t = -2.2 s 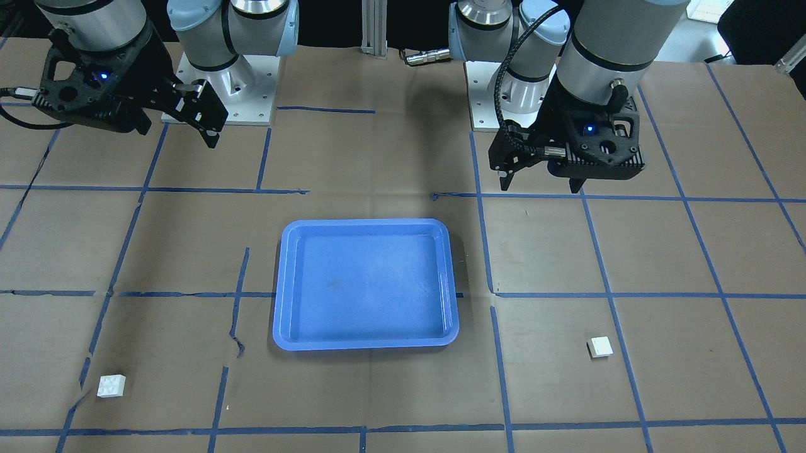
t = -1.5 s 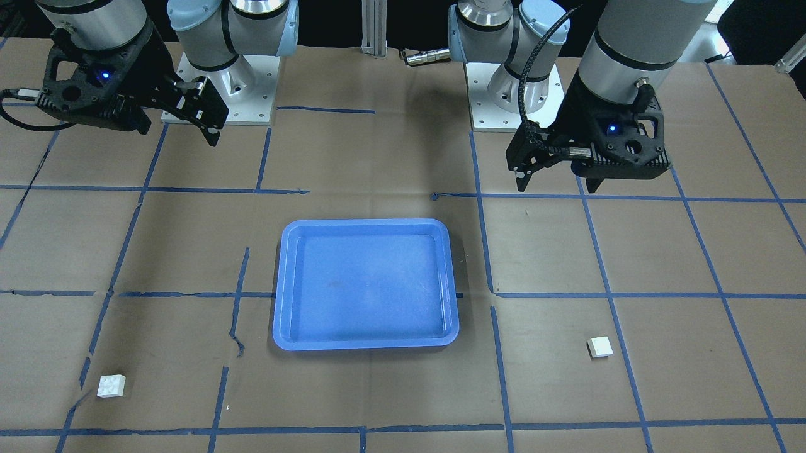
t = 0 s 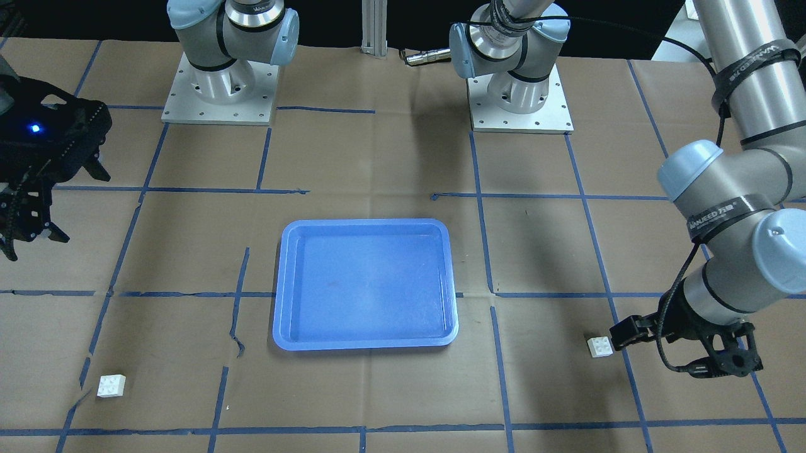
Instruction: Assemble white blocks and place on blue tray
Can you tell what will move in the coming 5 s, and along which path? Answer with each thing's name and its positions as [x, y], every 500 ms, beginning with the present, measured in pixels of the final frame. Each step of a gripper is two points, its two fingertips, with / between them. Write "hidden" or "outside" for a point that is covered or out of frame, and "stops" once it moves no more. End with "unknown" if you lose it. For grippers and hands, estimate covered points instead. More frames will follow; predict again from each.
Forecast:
white block: [600, 346] hidden hidden hidden hidden hidden hidden hidden hidden [382, 283] [381, 284]
robot's left gripper: [663, 338]/[615, 345] [626, 358]/[582, 363] [625, 351]/[581, 355] [613, 350]/[583, 352] [607, 351]/[589, 352] [544, 349]/[525, 344] [450, 322]/[435, 309] [398, 295]/[395, 278] [380, 284]/[379, 268] [379, 286]/[379, 271] [376, 299]/[374, 259]
robot's right gripper: [102, 184]/[63, 239] [45, 236]/[18, 299] [17, 285]/outside [33, 328]/[10, 389] [76, 353]/[57, 410] [95, 358]/[81, 413] [107, 359]/[97, 412] [112, 358]/[104, 410] [115, 366]/[109, 402] [114, 374]/[111, 395] [108, 375]/[105, 395]

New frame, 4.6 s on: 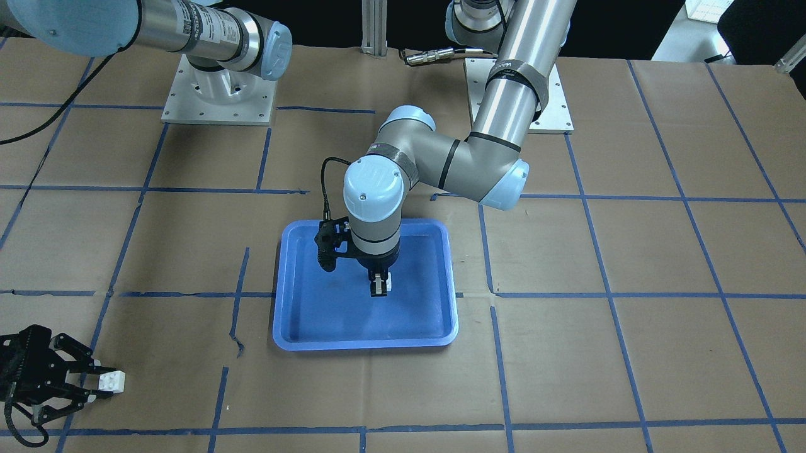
white block: [112, 383] [103, 379] [114, 365] [170, 327] [229, 298] [297, 292] [335, 289] [353, 288] [356, 288] stops
robot's left gripper: [378, 289]/[377, 269] [376, 298]/[374, 257] [409, 277]/[401, 233] [478, 218]/[451, 175] [552, 181]/[500, 151] [567, 160]/[508, 148] [571, 151]/[511, 146] stops
robot's right gripper: [114, 374]/[111, 394] [106, 374]/[102, 394] [106, 358]/[101, 379] [159, 311]/[154, 331] [235, 291]/[229, 309] [301, 286]/[295, 303] [343, 279]/[341, 295] [355, 280]/[353, 295] [360, 280]/[358, 295] stops

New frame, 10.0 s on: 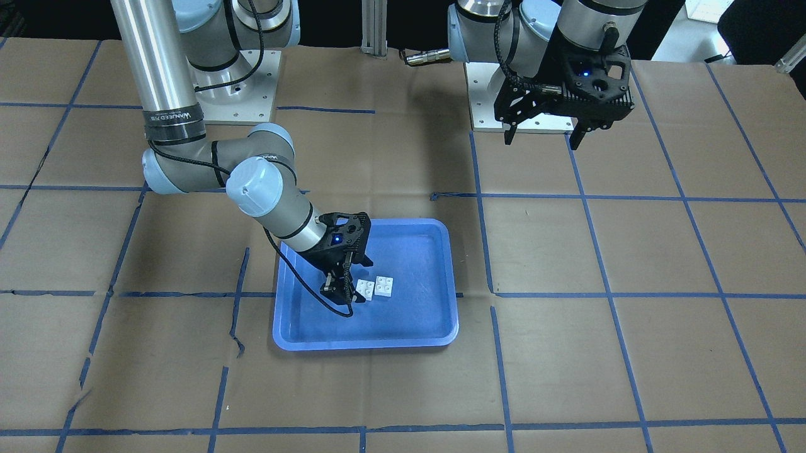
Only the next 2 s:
robot's left gripper: [568, 147]/[509, 142] [573, 146]/[514, 142] [589, 142]/[531, 140] [595, 131]/[536, 129] [596, 130]/[538, 129]
robot's right gripper: [370, 267]/[363, 299] [364, 254]/[350, 294] [337, 230]/[302, 266] [302, 198]/[250, 219] [241, 154]/[178, 160]

